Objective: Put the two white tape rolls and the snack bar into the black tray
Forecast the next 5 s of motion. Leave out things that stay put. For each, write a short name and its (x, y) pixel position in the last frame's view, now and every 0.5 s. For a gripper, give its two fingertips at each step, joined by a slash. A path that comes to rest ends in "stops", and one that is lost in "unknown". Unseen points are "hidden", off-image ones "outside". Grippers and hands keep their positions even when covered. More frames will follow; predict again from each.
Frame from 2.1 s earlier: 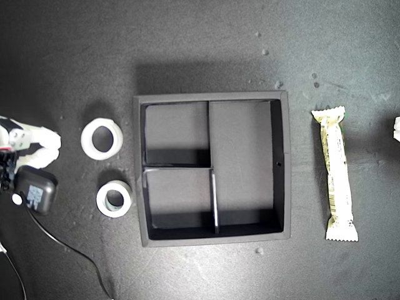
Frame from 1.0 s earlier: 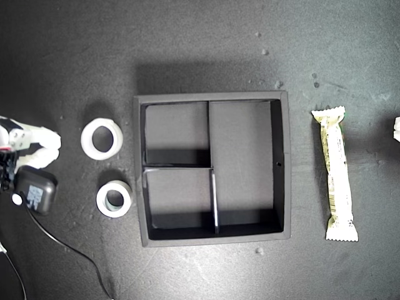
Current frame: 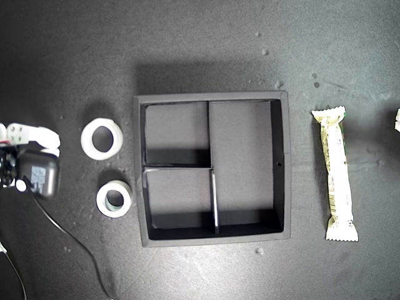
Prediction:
large white tape roll: (102, 139) (102, 139) (102, 139) (102, 139) (100, 138) (90, 132) (92, 130) (88, 132) (97, 133) (117, 132) (137, 131)
wrapped snack bar: (337, 174) (337, 174) (337, 174) (337, 174) (337, 174) (337, 174) (337, 174) (337, 174) (335, 176) (324, 189) (313, 201)
robot's left gripper: (54, 151)/(54, 151) (66, 157)/(66, 157) (83, 159)/(83, 159) (92, 161)/(98, 144) (92, 161)/(101, 146) (89, 146)/(90, 144) (93, 146)/(93, 145) (87, 150)/(88, 148) (102, 152)/(103, 151) (140, 151)/(141, 149) (137, 149)/(139, 148)
robot's right gripper: (399, 127)/(399, 126) (390, 113)/(390, 113) (384, 89)/(384, 89) (393, 103)/(393, 103) (395, 126)/(395, 126) (395, 124)/(395, 123) (388, 163)/(388, 163) (353, 183)/(343, 180) (358, 184)/(339, 180) (343, 183)/(328, 179) (336, 197)/(331, 196)

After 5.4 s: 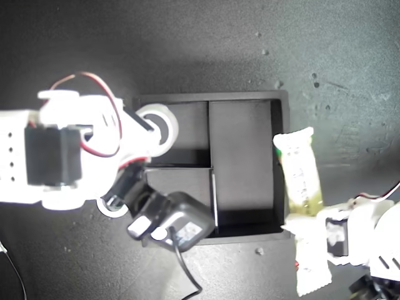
large white tape roll: (153, 130) (162, 130) (171, 134) stops
small white tape roll: (114, 199) (114, 199) (114, 199) (114, 199) (114, 199) (114, 199) (120, 204) (125, 210) (148, 214) (167, 202) (165, 197)
wrapped snack bar: (304, 211) (273, 214) (245, 188) (234, 176) stops
robot's left gripper: (148, 149)/(149, 147) (157, 150)/(158, 149) (153, 157)/(165, 141) (110, 198)/(124, 177) (96, 223)/(106, 206) (108, 227)/(117, 211) (106, 212)/(110, 204) (102, 212)/(103, 210) (150, 228)/(151, 226) (165, 216)/(167, 213) (175, 230)/(190, 211)
robot's right gripper: (297, 221)/(292, 222) (266, 224)/(262, 225) (272, 219)/(243, 224) (314, 183)/(298, 182) (367, 194)/(360, 190) (387, 195)/(386, 195) (389, 199)/(389, 198) outside (383, 151)/(383, 151) (380, 157)/(380, 157) (383, 157)/(383, 157)

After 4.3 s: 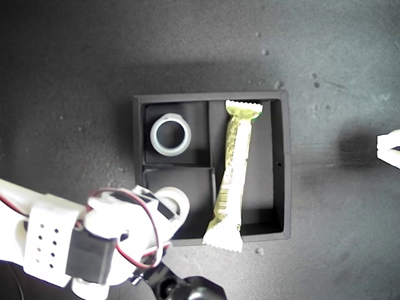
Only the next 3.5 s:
small white tape roll: (169, 208) (164, 194) (165, 201) (166, 205) stops
robot's left gripper: (165, 219)/(166, 218) (174, 228)/(187, 211) (122, 221)/(133, 203) (38, 164)/(38, 164) (58, 157)/(58, 156) (56, 151)/(56, 151) (52, 151)/(52, 150) (52, 150)/(52, 149)
robot's right gripper: (380, 156)/(380, 156) (381, 158)/(381, 157) (384, 155)/(384, 154) (378, 138)/(378, 138) (385, 138)/(385, 137) (395, 141)/(395, 141) (398, 138)/(398, 138) (398, 139)/(398, 138)

